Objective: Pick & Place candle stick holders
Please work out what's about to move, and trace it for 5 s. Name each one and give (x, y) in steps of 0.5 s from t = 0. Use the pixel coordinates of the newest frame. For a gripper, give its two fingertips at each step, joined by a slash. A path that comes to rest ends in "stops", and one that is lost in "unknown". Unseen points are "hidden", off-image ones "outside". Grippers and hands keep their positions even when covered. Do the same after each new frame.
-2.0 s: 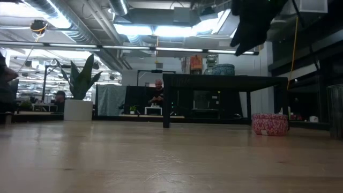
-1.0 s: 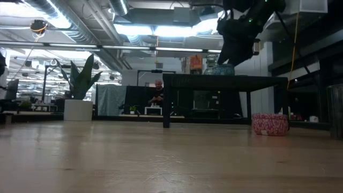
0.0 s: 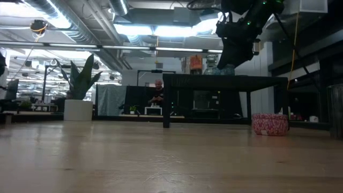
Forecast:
blue patterned candle tin: (223, 70) (228, 69) (240, 61) (252, 53) (258, 54) (252, 63) (249, 64) (249, 66) (249, 70) (249, 73) (251, 74)
robot's right gripper: (219, 70)/(225, 74) (223, 67)/(230, 73) (236, 52)/(243, 60) (250, 45)/(258, 52) (252, 51)/(262, 56) (245, 62)/(256, 67) (242, 63)/(254, 66) (242, 66)/(256, 69) (241, 69)/(256, 72) (240, 72)/(255, 74) (243, 73)/(258, 75)

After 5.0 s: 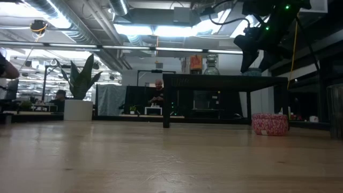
robot's right gripper: (243, 73)/(258, 75) (242, 73)/(258, 76) (236, 64)/(253, 68) (247, 58)/(260, 64) (262, 63)/(266, 65) (270, 72)/(271, 73) (263, 76)/(263, 76) (259, 77)/(259, 77) (257, 77)/(257, 77) (253, 56)/(253, 56) (252, 47)/(252, 47)

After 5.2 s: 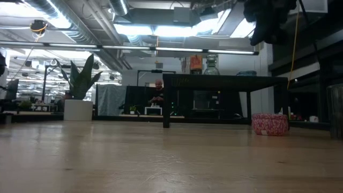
robot's right gripper: (252, 46)/(252, 46) (260, 24)/(260, 24) (253, 17)/(253, 17) (236, 20)/(236, 20) (215, 34)/(215, 34) (211, 50)/(211, 50) (213, 54)/(213, 54) (212, 57)/(212, 57) (215, 58)/(215, 58) stops

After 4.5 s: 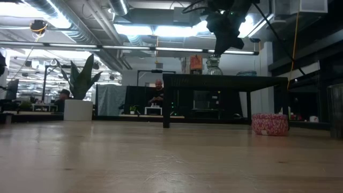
robot's right gripper: (216, 59)/(216, 59) (217, 59)/(217, 59) (216, 44)/(216, 44) (224, 24)/(224, 24) (260, 19)/(260, 19) (286, 34)/(286, 34) (297, 22)/(297, 22) (317, 22)/(298, 38) (338, 34)/(307, 54) outside/(324, 63) outside/(336, 65)

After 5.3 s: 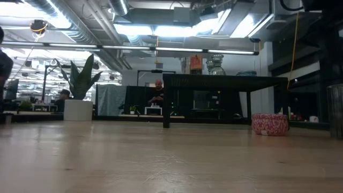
robot's right gripper: outside/(340, 64) outside outside outside/(336, 75) outside/(326, 71) outside/(317, 70) outside/(325, 75) outside/(339, 83) outside outside/(338, 97) outside/(339, 97)

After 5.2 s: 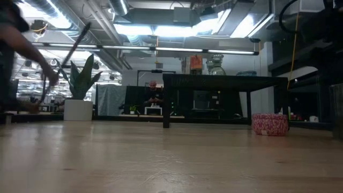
ribbed glass holder with orange heart label: (342, 111) (341, 108) (328, 90) (301, 72) (269, 58) (259, 57) (255, 58) (252, 59) stops
robot's right gripper: outside/(342, 97) outside/(340, 96) outside/(320, 80) (311, 40)/(299, 60) (268, 35)/(266, 50) (246, 33)/(252, 44) (245, 45)/(252, 54) (244, 47)/(250, 55) (244, 47)/(250, 55) stops

